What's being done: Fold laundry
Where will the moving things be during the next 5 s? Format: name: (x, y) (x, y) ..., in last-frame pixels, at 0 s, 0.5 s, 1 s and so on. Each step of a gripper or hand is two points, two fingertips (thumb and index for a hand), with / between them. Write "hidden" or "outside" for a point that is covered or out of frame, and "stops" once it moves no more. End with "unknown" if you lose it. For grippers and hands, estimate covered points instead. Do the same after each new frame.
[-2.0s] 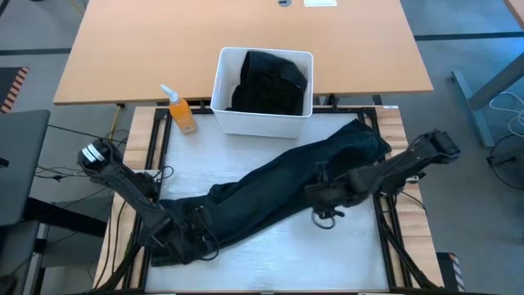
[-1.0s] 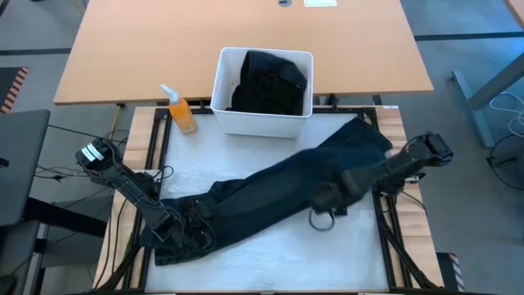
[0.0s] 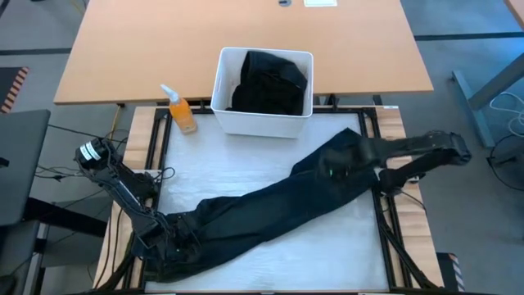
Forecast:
left gripper: (181, 256)/(177, 261) (181, 256)/(177, 261) (181, 256)/(177, 261) (181, 256)/(177, 261) (181, 256)/(177, 261) (181, 256)/(177, 261) (181, 256)/(177, 261) (181, 256)/(177, 261) (182, 254)/(178, 259) (186, 249)/(180, 255) (188, 247)/(182, 253)
right gripper: (317, 162)/(318, 171) (324, 158)/(326, 164) (331, 153)/(334, 157) (335, 143)/(338, 145) (334, 129)/(337, 133) (334, 125)/(337, 133) (321, 147)/(323, 154) (317, 154)/(319, 160) (325, 152)/(327, 158) (334, 148)/(336, 154) (341, 142)/(344, 148)

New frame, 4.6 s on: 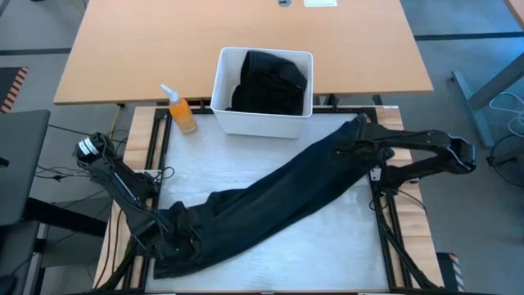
right gripper: (336, 147)/(338, 153) (343, 141)/(345, 147) (350, 135)/(352, 141) (351, 131)/(354, 137) (343, 130)/(348, 136) (336, 129)/(343, 136) (334, 136)/(345, 142) (333, 144)/(349, 148) (335, 144)/(353, 147) (337, 143)/(354, 146) (338, 140)/(355, 143)

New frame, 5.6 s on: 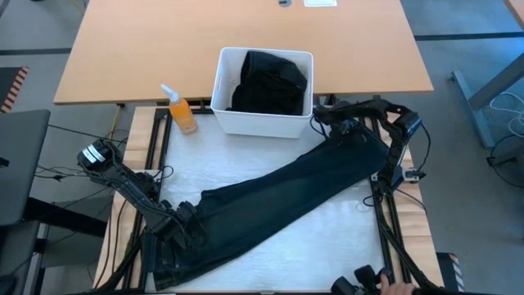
dark blue jeans: (264, 205) (264, 204) (264, 201) (262, 199) (262, 199) (262, 199) (262, 198) (262, 197) (267, 196) (274, 195) (280, 196)
left gripper: (192, 242)/(186, 248) (192, 242)/(186, 248) (192, 242)/(186, 248) (192, 242)/(186, 248) (196, 239)/(188, 247) (201, 236)/(191, 245) (211, 222)/(200, 232) (225, 201)/(215, 211) (222, 207)/(212, 217) (214, 220)/(205, 228) (210, 237)/(202, 245)
right gripper: (340, 138)/(355, 139) (344, 136)/(350, 138) (341, 131)/(346, 132) (340, 126)/(345, 127) (326, 144)/(330, 151) (313, 161)/(316, 175) (297, 182)/(300, 197) (280, 205)/(284, 219) (279, 212)/(283, 223) (282, 214)/(285, 223) (286, 214)/(288, 222)
human hand: (378, 287)/(383, 275) (376, 293)/(385, 279) (385, 288)/(394, 270) (381, 277)/(385, 259) outside outside outside outside outside outside outside

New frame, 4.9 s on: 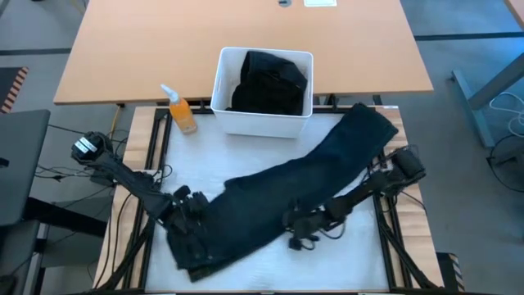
dark blue jeans: (279, 194) (285, 201) (270, 205) (269, 206) (266, 207) stops
left gripper: (208, 230)/(200, 238) (216, 266)/(210, 272) (201, 283)/(194, 288) (196, 284)/(190, 288) (206, 251)/(198, 257) (214, 224)/(205, 231) (216, 213)/(207, 222) (218, 190)/(209, 202) (215, 202)/(208, 213) (217, 207)/(214, 211) (222, 198)/(219, 201)
right gripper: (284, 216)/(287, 224) (293, 209)/(295, 216) (267, 199)/(271, 210) (262, 202)/(266, 211) (247, 224)/(250, 234) (231, 243)/(234, 254) (217, 248)/(221, 259) (220, 248)/(223, 258) (221, 247)/(224, 256) (222, 246)/(225, 256) (222, 242)/(225, 252)

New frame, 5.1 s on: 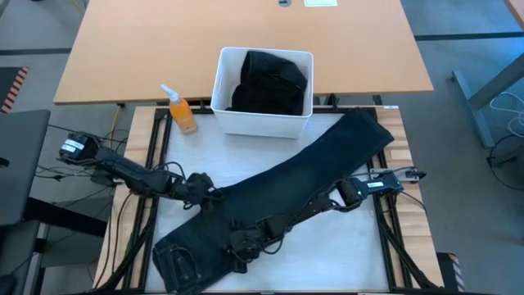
left gripper: (223, 196)/(220, 199) (227, 191)/(220, 199) (218, 202)/(209, 212) (202, 234)/(194, 242) (213, 230)/(204, 238) (242, 196)/(230, 209) (258, 179)/(243, 198) (262, 178)/(245, 199) (262, 177)/(246, 198) (264, 175)/(253, 189) (259, 171)/(255, 174)
right gripper: (222, 242)/(225, 251) (233, 233)/(236, 244) (267, 221)/(269, 232) (288, 217)/(289, 228) (290, 218)/(289, 232) (292, 219)/(286, 237) (292, 220)/(283, 238) (291, 220)/(283, 240) (290, 221)/(283, 240) (289, 221)/(283, 233) (289, 216)/(287, 220)

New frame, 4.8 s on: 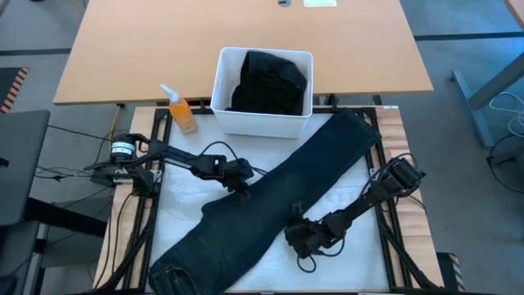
dark blue jeans: (260, 211) (258, 204) (265, 197) (261, 180) (267, 229) (273, 241) (281, 225) (286, 186) (291, 189) stops
left gripper: (267, 173)/(262, 176) (247, 168)/(244, 171) (221, 153)/(219, 157) (206, 151)/(205, 156) (215, 192)/(212, 200) (217, 234)/(216, 240) (248, 169)/(246, 175) (257, 151)/(256, 155) (262, 161)/(261, 166) (261, 158)/(260, 164) (260, 155)/(259, 162)
right gripper: (287, 220)/(285, 225) (292, 208)/(291, 212) (306, 184)/(305, 188) (306, 176)/(306, 181) (303, 200)/(303, 205) (327, 231)/(327, 237) (322, 166)/(323, 171) (309, 143)/(309, 147) (318, 142)/(318, 146) (317, 164)/(316, 171) (316, 186)/(315, 197)

